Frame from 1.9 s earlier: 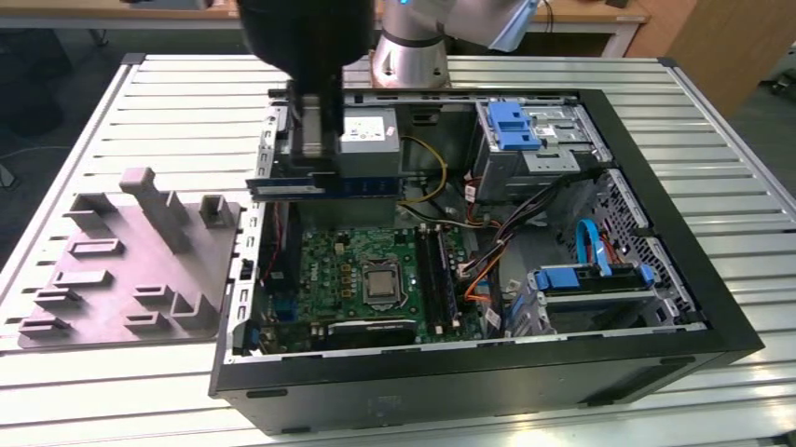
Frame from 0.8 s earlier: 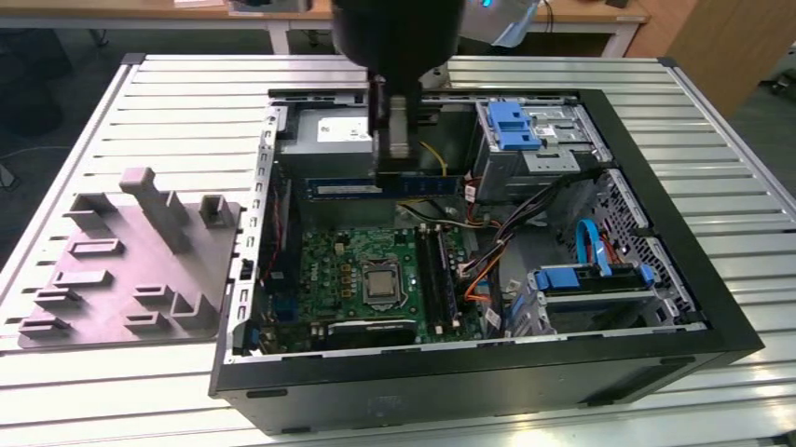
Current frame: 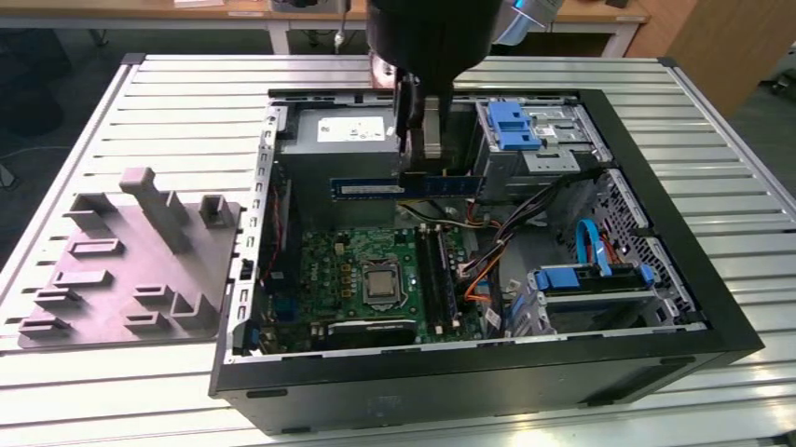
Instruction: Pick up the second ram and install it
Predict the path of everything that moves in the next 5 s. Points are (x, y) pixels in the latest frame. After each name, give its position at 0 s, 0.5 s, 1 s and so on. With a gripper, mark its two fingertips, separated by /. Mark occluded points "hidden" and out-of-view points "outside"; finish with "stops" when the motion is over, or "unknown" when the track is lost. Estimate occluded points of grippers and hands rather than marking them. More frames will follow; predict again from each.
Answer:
blue RAM stick: (408, 187) (407, 191) (407, 194) (406, 198) (405, 201) (405, 206) (405, 210) stops
gripper: (411, 191)/(411, 192) (410, 195)/(410, 197) (410, 202)/(410, 203) (409, 202)/(409, 203) (408, 205)/(408, 206) (408, 211)/(408, 212) stops

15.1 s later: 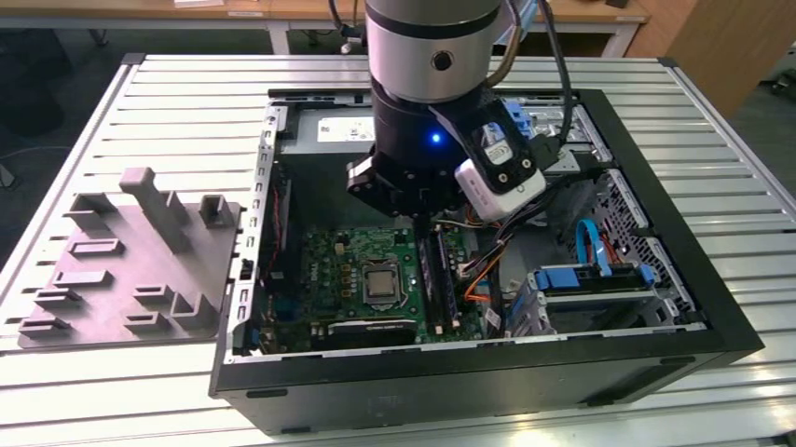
blue RAM stick: (422, 237) (426, 239) (429, 240) (433, 241) (435, 244) (436, 247) (435, 250) (438, 252) stops
gripper: (423, 237)/(421, 237) (426, 239)/(424, 240) (429, 239)/(428, 239) (434, 238)/(432, 238) (437, 240)/(435, 241) (437, 244)/(435, 244) (437, 246)/(436, 246) (439, 247)/(438, 247) (440, 249)/(438, 250) stops

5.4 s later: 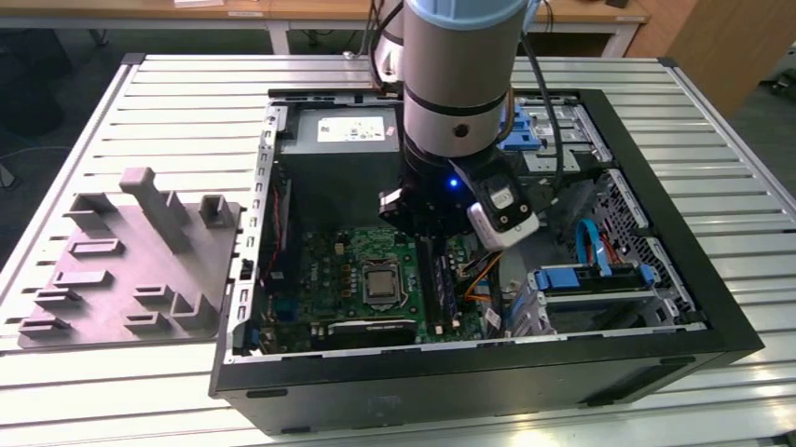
blue RAM stick: (437, 257) (436, 259) (435, 262) (435, 264) (434, 266) (433, 268) stops

